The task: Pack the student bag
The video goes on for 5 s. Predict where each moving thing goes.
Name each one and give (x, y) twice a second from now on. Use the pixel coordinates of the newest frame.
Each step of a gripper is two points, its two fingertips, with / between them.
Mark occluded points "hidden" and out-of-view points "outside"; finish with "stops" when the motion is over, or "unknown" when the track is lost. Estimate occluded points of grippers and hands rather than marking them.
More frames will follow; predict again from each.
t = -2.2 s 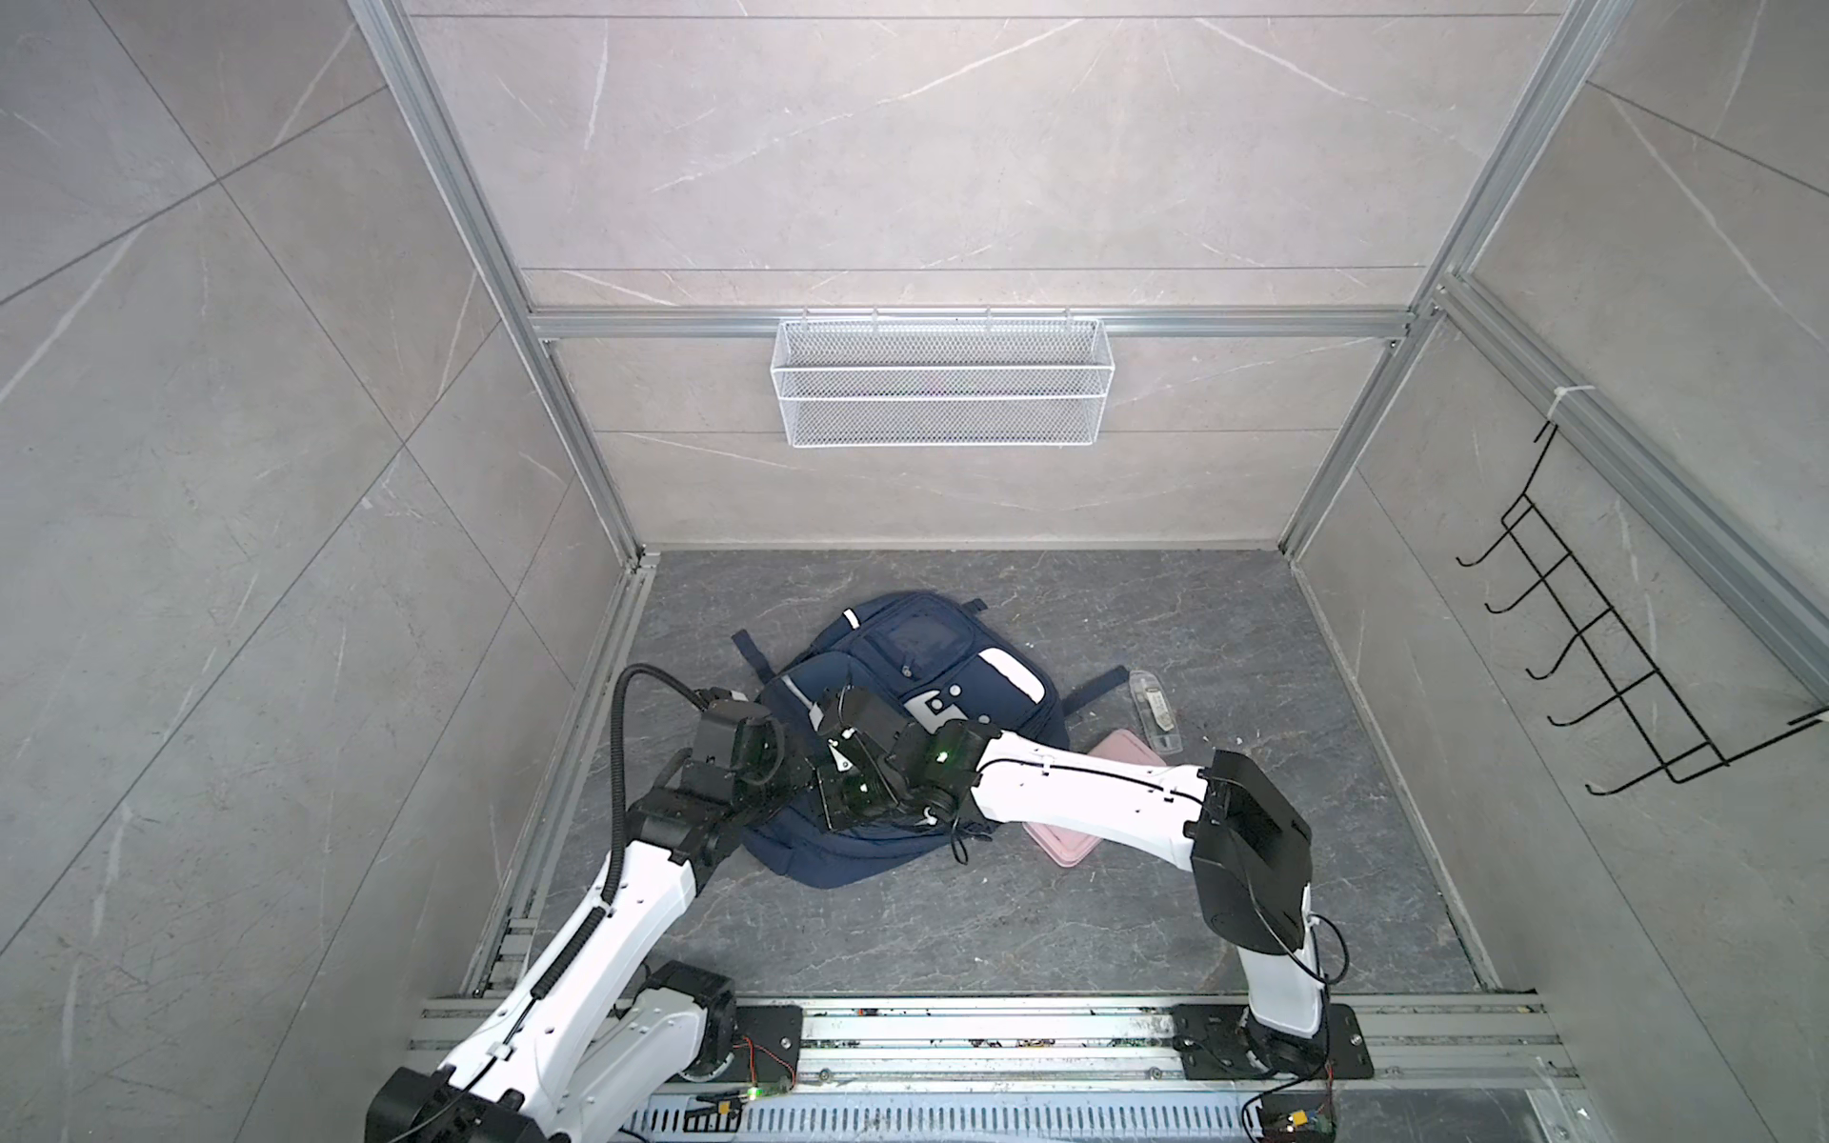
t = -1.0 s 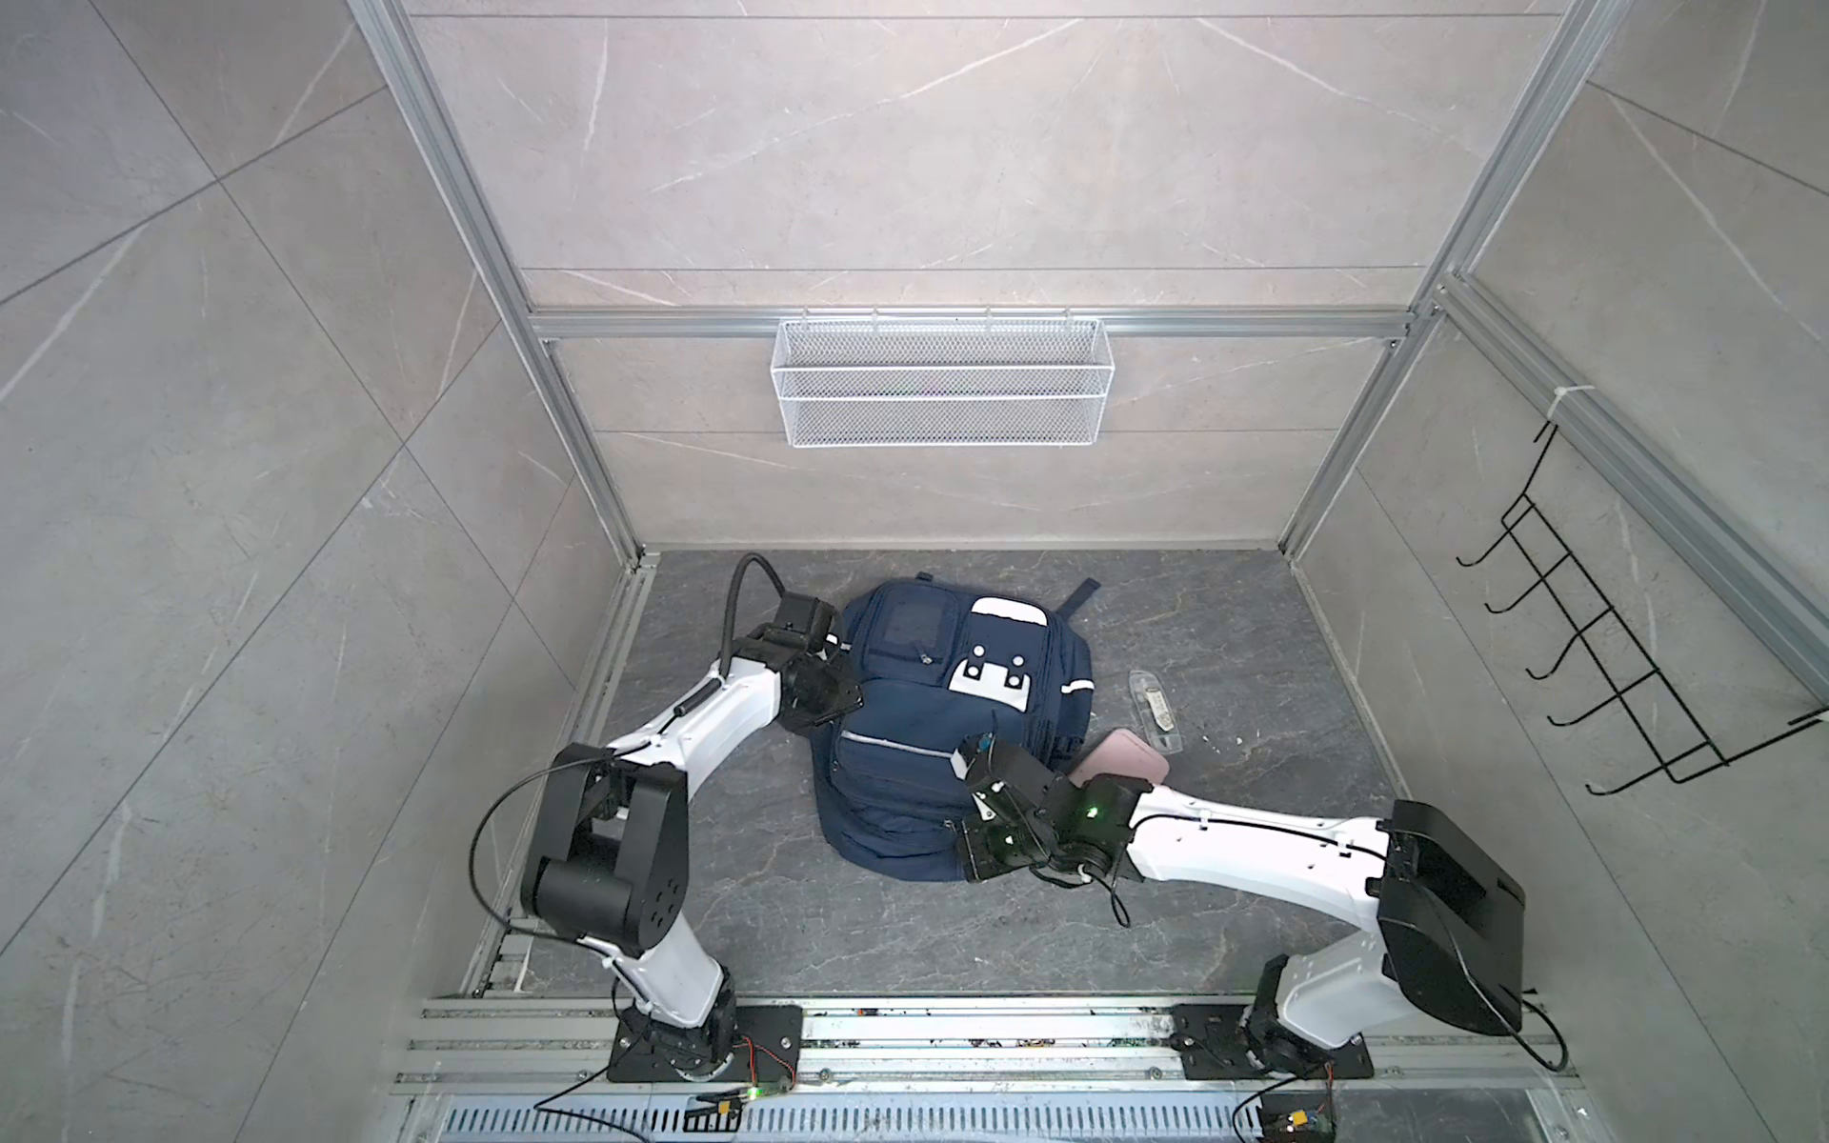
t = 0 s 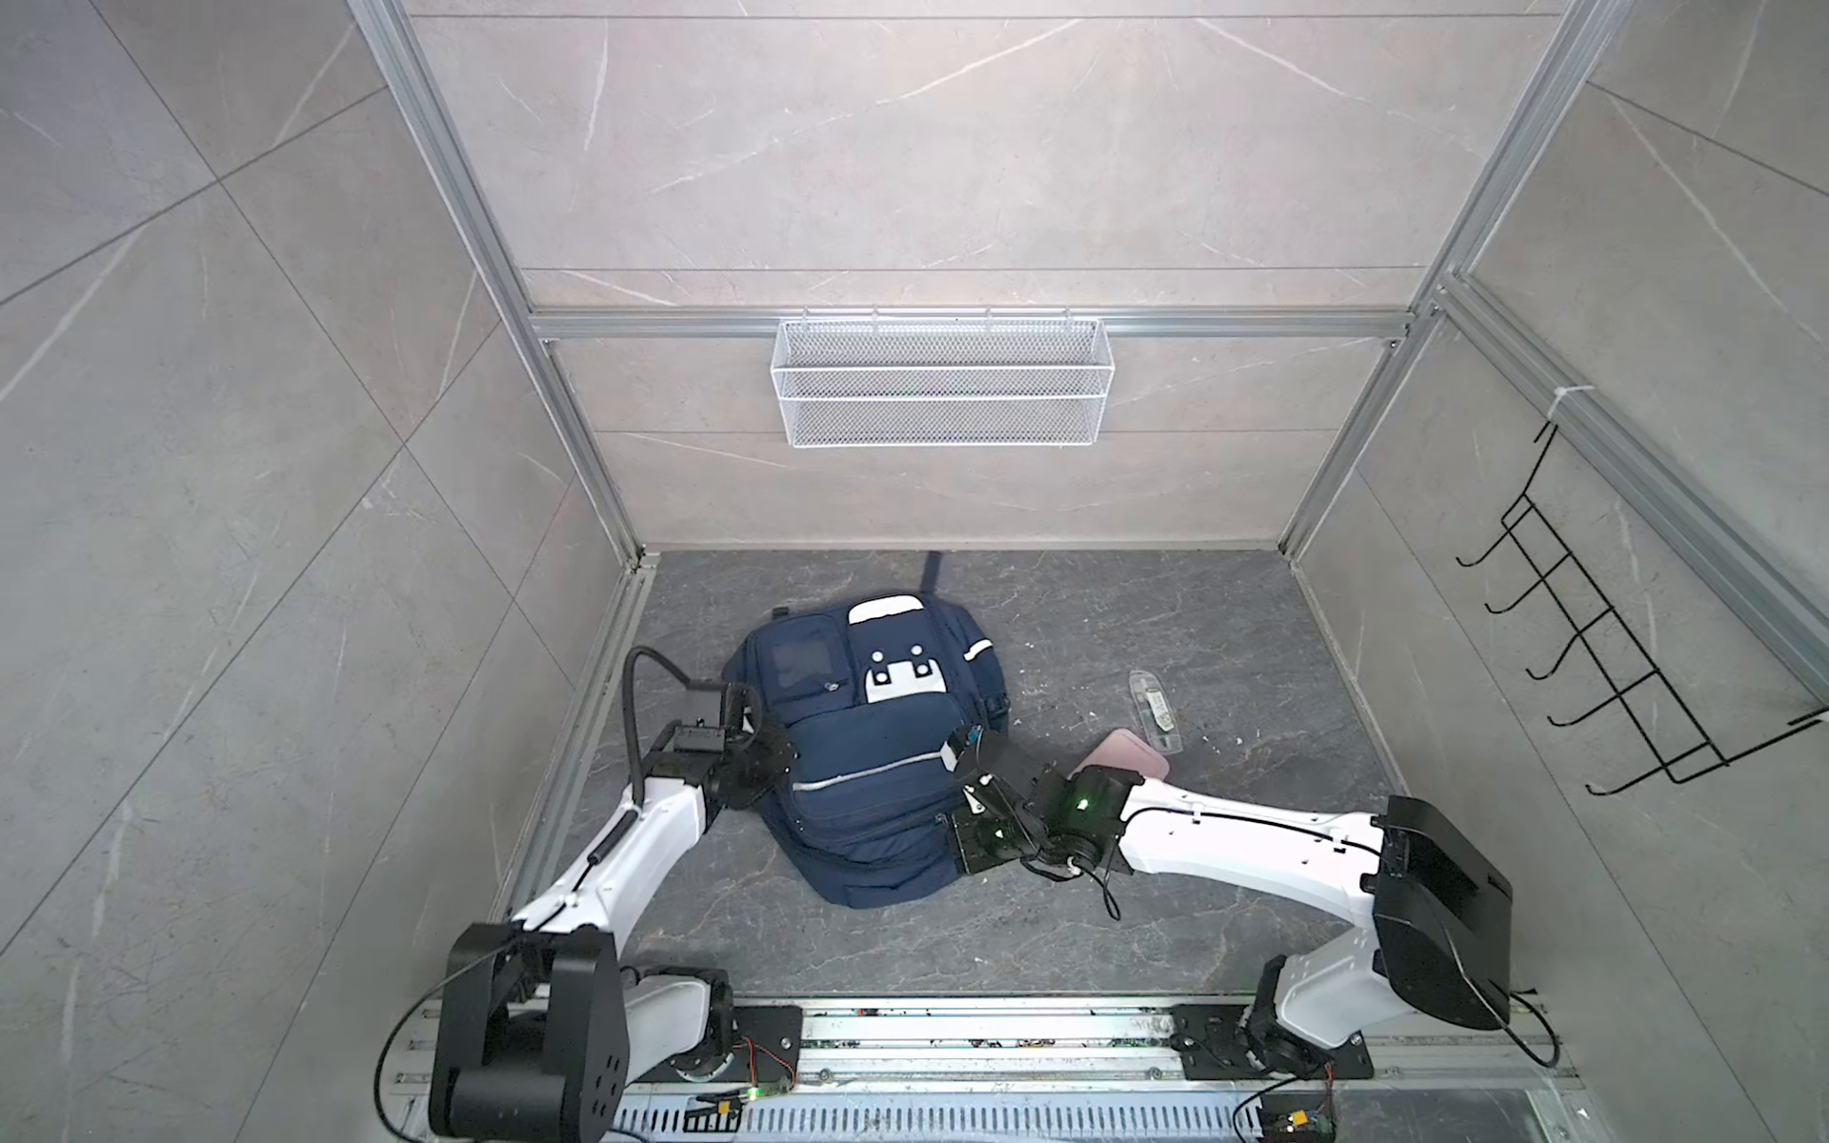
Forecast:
navy blue backpack: (866, 743) (857, 743) (857, 734) (852, 706) (843, 720) (849, 722) (872, 731) stops
left gripper: (789, 752)/(789, 766) (783, 763)/(786, 777) (789, 766)/(792, 780) (834, 766)/(834, 780) (854, 741)/(857, 755) (841, 712)/(843, 726) (848, 726)/(845, 740) (851, 723)/(849, 737) (843, 717)/(843, 731) (835, 718)/(835, 732) (828, 724)/(828, 738)
right gripper: (963, 857)/(955, 843) (880, 889)/(872, 874) (889, 860)/(880, 846) (952, 812)/(943, 797) (896, 860)/(888, 845) (925, 858)/(917, 844) (972, 861)/(963, 846) (972, 856)/(964, 842) (956, 859)/(947, 845) (906, 852)/(897, 837) (849, 840)/(840, 826)

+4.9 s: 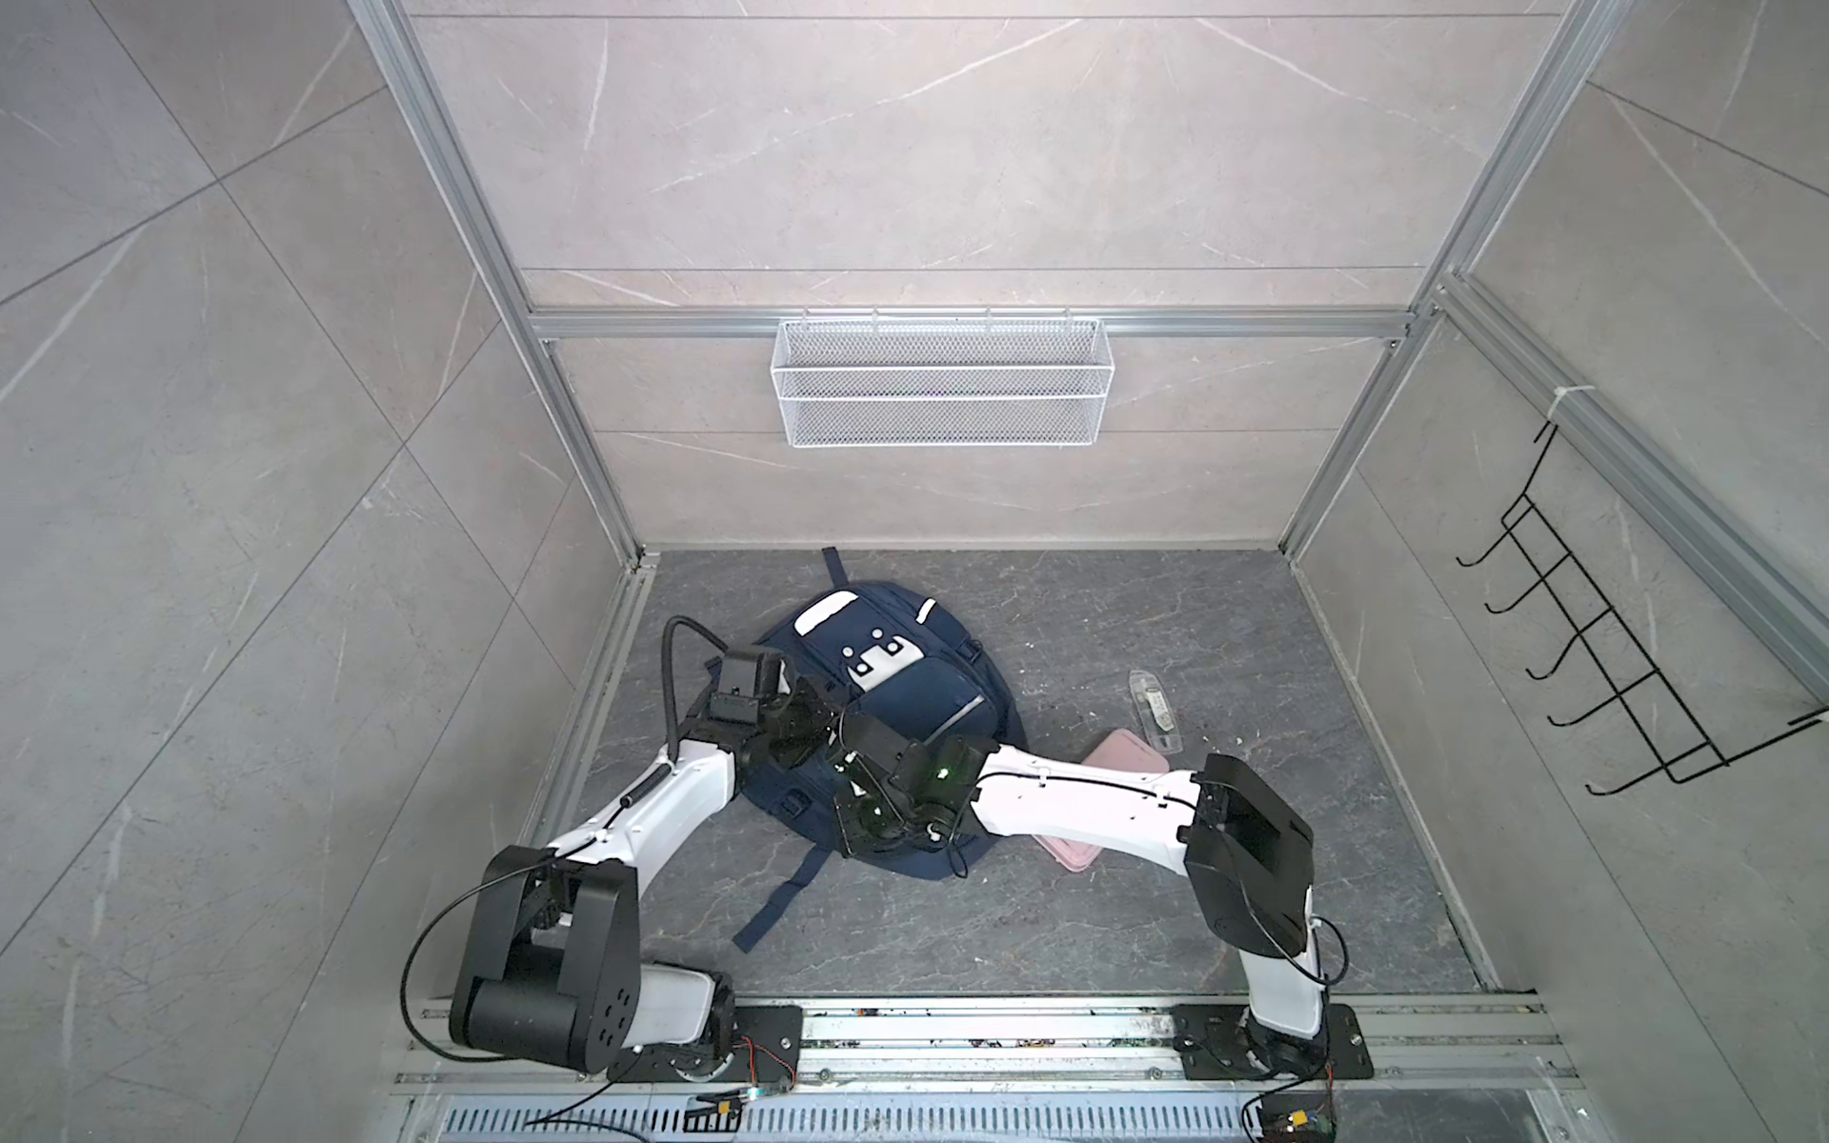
navy blue backpack: (872, 726) (857, 732) (843, 737) (829, 743) stops
left gripper: (829, 723)/(829, 737) (826, 729)/(827, 743) (823, 734)/(825, 749) (820, 740)/(823, 754) (823, 731)/(827, 745) (825, 722)/(831, 736) (927, 727)/(926, 743) (1024, 740)/(1017, 759) (1060, 753)/(1053, 777) (1069, 768)/(1062, 791) (1075, 781)/(1068, 799)
right gripper: (849, 840)/(840, 826) (848, 842)/(839, 828) (847, 844)/(838, 830) (846, 846)/(837, 832) (937, 834)/(928, 813) (1028, 822)/(1019, 795) (1094, 822)/(1084, 795) (1131, 830)/(1116, 805) (1137, 835)/(1116, 810) (1136, 828)/(1111, 801) (1129, 821)/(1105, 790)

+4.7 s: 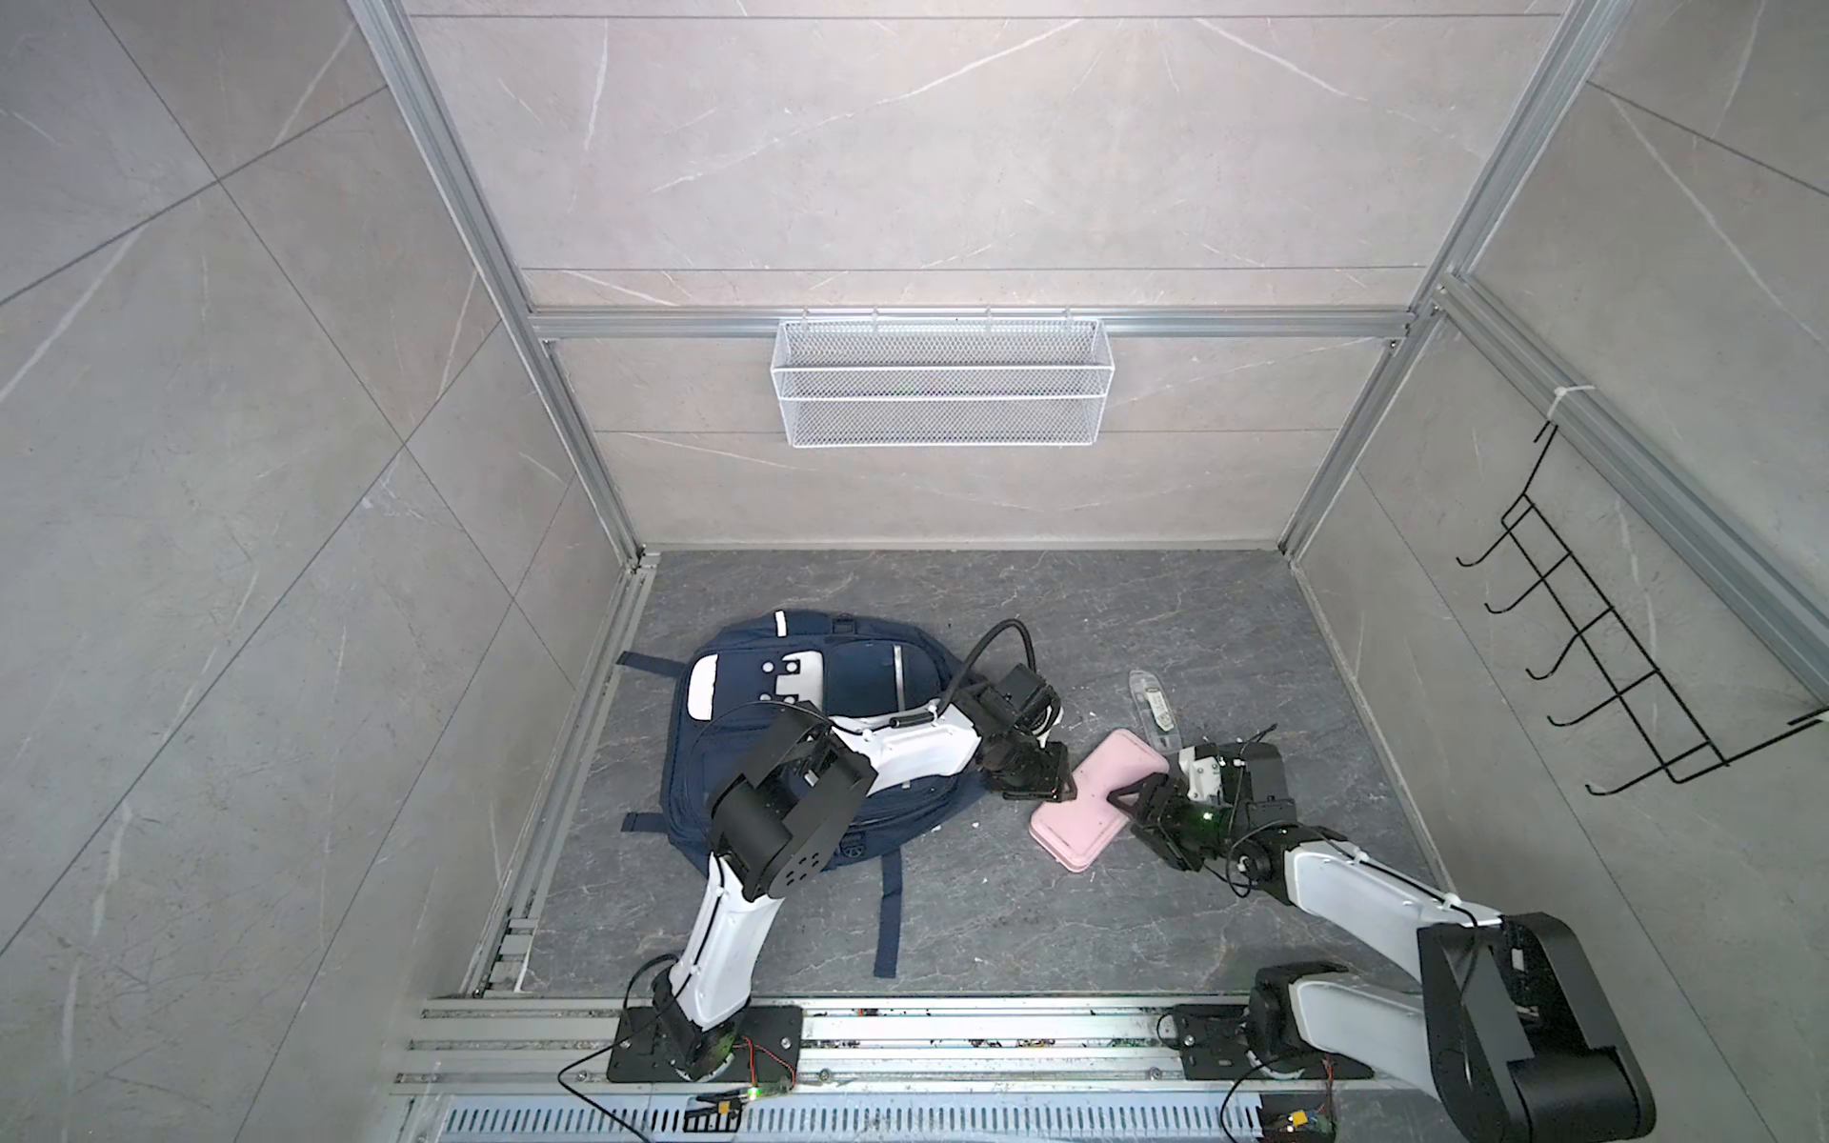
pink pencil case: (1097, 797) (1092, 794) (1090, 796) (1092, 794) (1096, 787) (1087, 795) (1079, 798) (1072, 797) (1060, 781) (1009, 757) hidden
left gripper: (1075, 777)/(1066, 797) (1075, 783)/(1069, 800) (1077, 789)/(1068, 806) (1075, 792)/(1066, 806) (1025, 739)/(1009, 751) (1001, 742)/(986, 750) (991, 749)/(977, 757) (982, 743)/(971, 749) (964, 712)/(953, 720) (956, 706)/(944, 714) (939, 697)/(930, 707)
right gripper: (1135, 826)/(1109, 797) (1126, 817)/(1103, 786) (1123, 819)/(1097, 787) (1123, 823)/(1094, 792) (1125, 816)/(1097, 787) (1116, 818)/(1087, 793) (1108, 821)/(1079, 798) (1101, 820)/(1072, 797) (1088, 806)/(1057, 783) (1036, 780)/(1004, 757) (984, 771)/(959, 749)

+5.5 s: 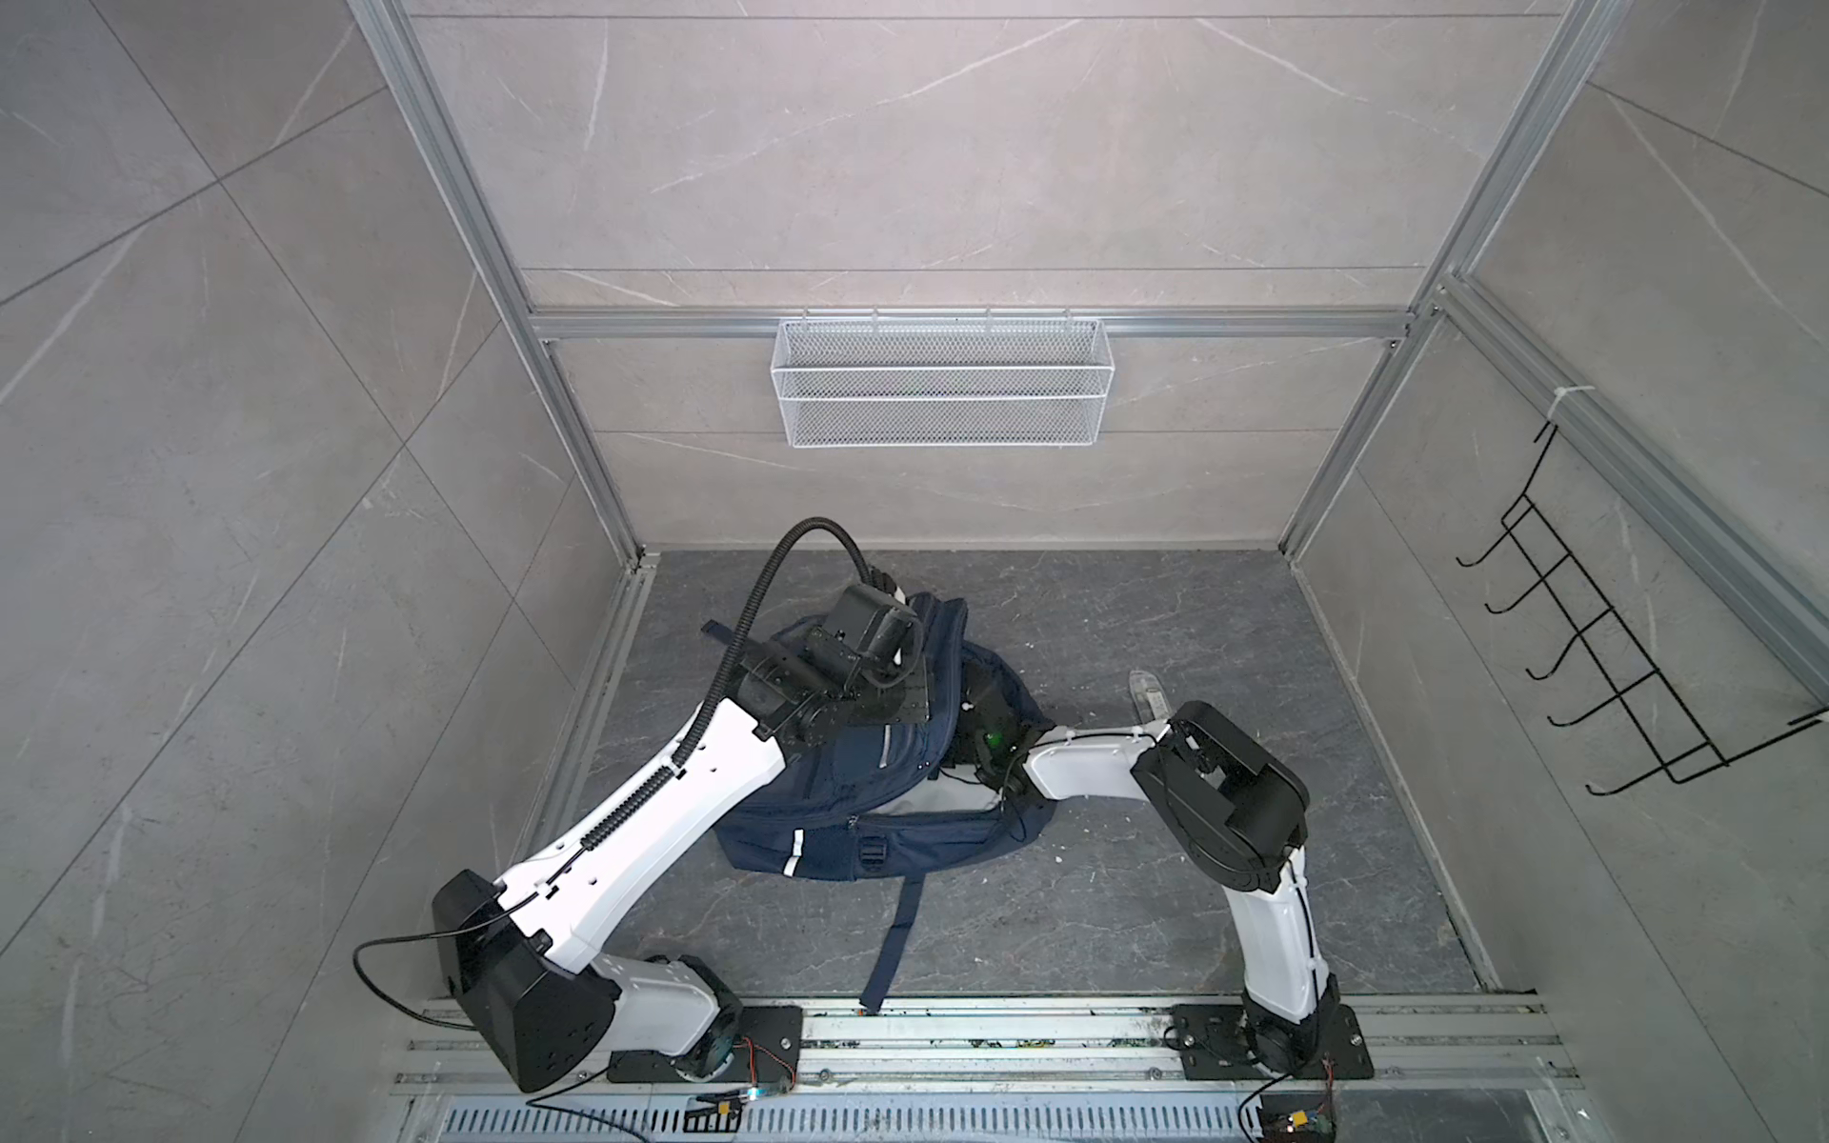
left gripper: (920, 686)/(914, 697) (902, 683)/(897, 694) (897, 684)/(892, 696) (914, 692)/(907, 703) (951, 700)/(943, 712) (946, 708)/(939, 720) (840, 789)/(838, 804) (813, 806)/(814, 821) (792, 819)/(795, 834) stops
right gripper: (934, 766)/(917, 746) (928, 766)/(915, 746) (933, 768)/(921, 748) (957, 784)/(947, 765) (998, 816)/(990, 800) (960, 852)/(952, 838) (874, 873)/(866, 858) (843, 850)/(836, 836) (816, 832)/(810, 817) stops

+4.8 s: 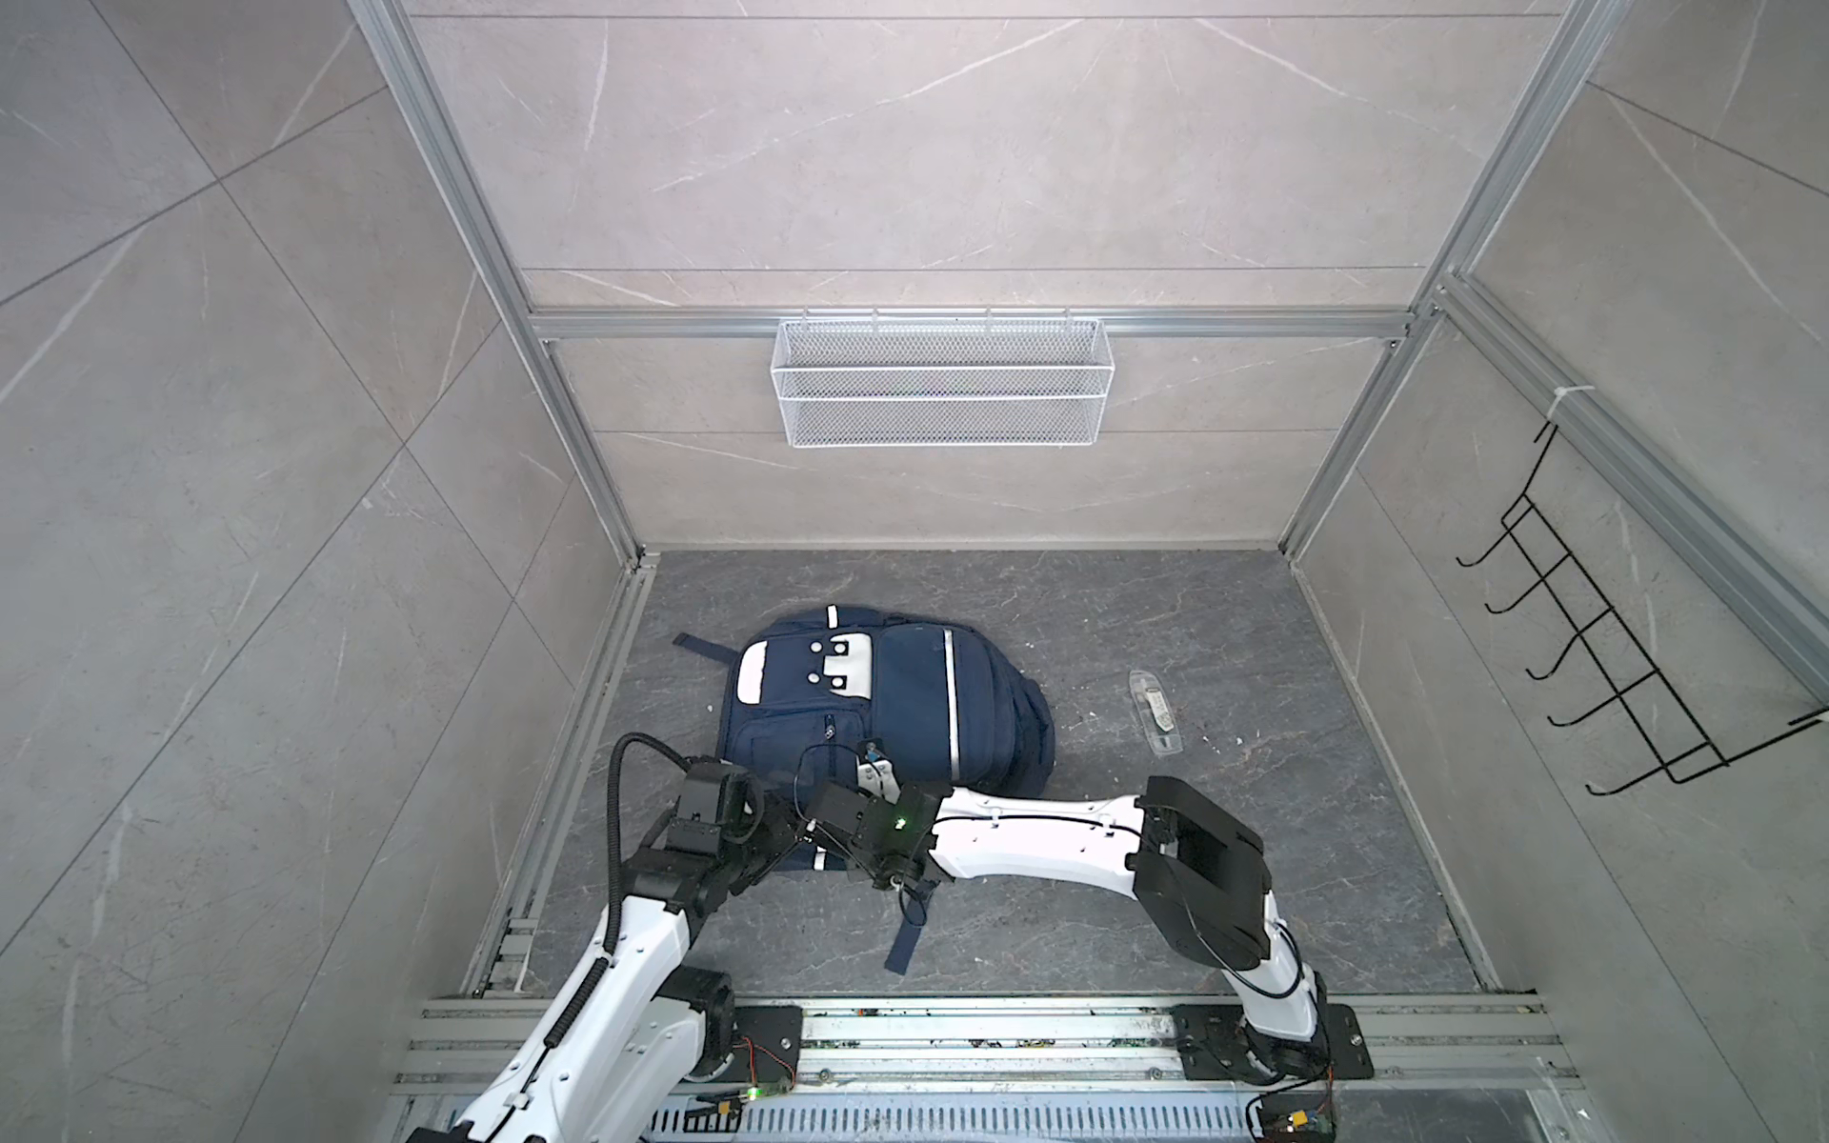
left gripper: (789, 823)/(792, 837) (792, 820)/(795, 834) (792, 820)/(795, 834) (792, 820)/(795, 834) (792, 820)/(795, 834) (792, 820)/(795, 834) (795, 816)/(797, 830) (796, 784)/(796, 798) (790, 739)/(791, 754) (806, 749)/(809, 766) (843, 786)/(843, 800)
right gripper: (812, 837)/(806, 823) (843, 846)/(837, 832) (918, 839)/(911, 824) (941, 826)/(934, 812) (910, 819)/(904, 805) (915, 824)/(909, 809) (944, 809)/(938, 794) (972, 797)/(967, 783) (921, 820)/(915, 805) (860, 837)/(852, 822) (857, 832)/(852, 817)

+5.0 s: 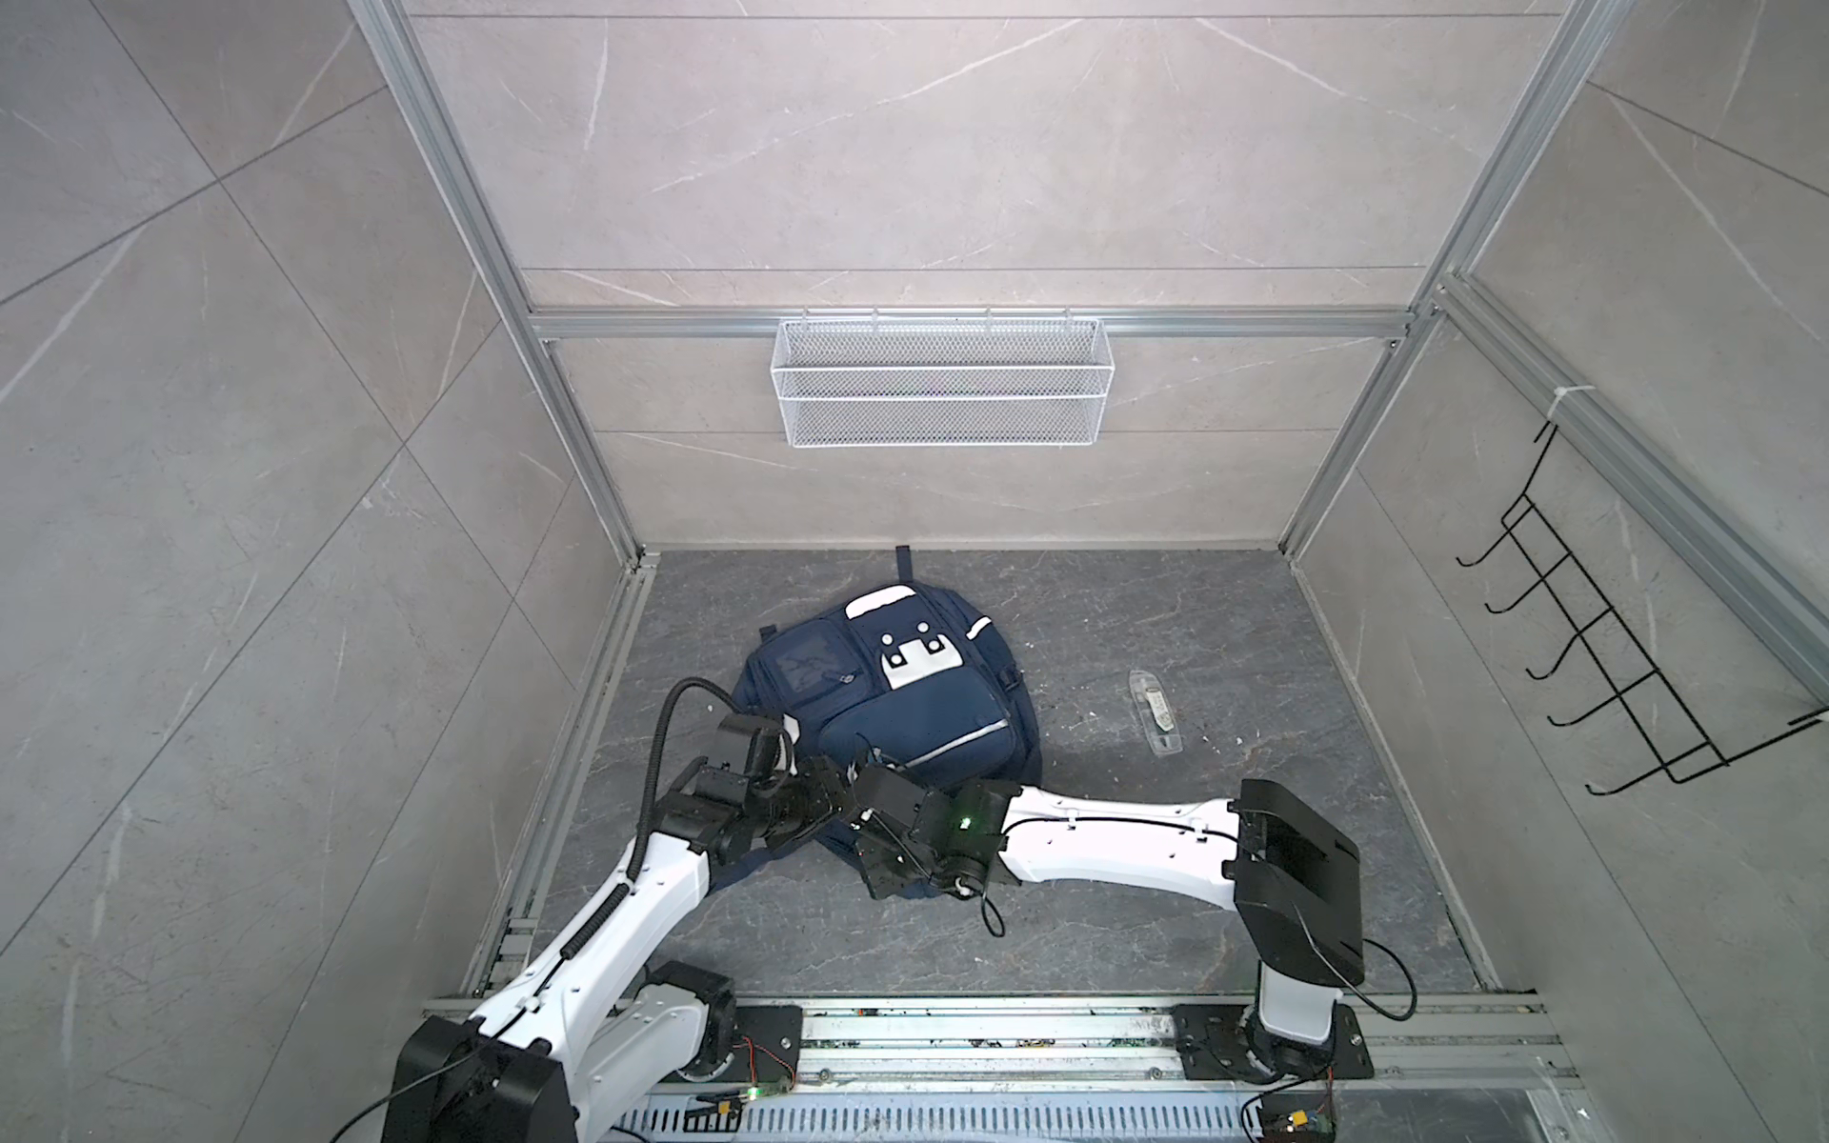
navy blue backpack: (889, 729) (892, 731) (894, 732) (897, 734) (936, 747) (952, 752) (952, 752) (952, 752) (928, 740) stops
left gripper: (843, 786)/(843, 800) (840, 779)/(840, 793) (837, 772)/(837, 787) (834, 766)/(834, 780) (839, 737)/(841, 754) (845, 753)/(846, 769) (854, 772)/(852, 786) (847, 769)/(844, 783) (830, 763)/(829, 777) stops
right gripper: (857, 832)/(852, 817) (895, 831)/(889, 816) (934, 830)/(926, 815) (972, 829)/(963, 814) (900, 861)/(892, 847) (872, 874)/(863, 860) (872, 873)/(863, 858) (915, 872)/(907, 857) (974, 838)/(968, 823) (1011, 806)/(1005, 792) (1022, 776)/(1016, 762)

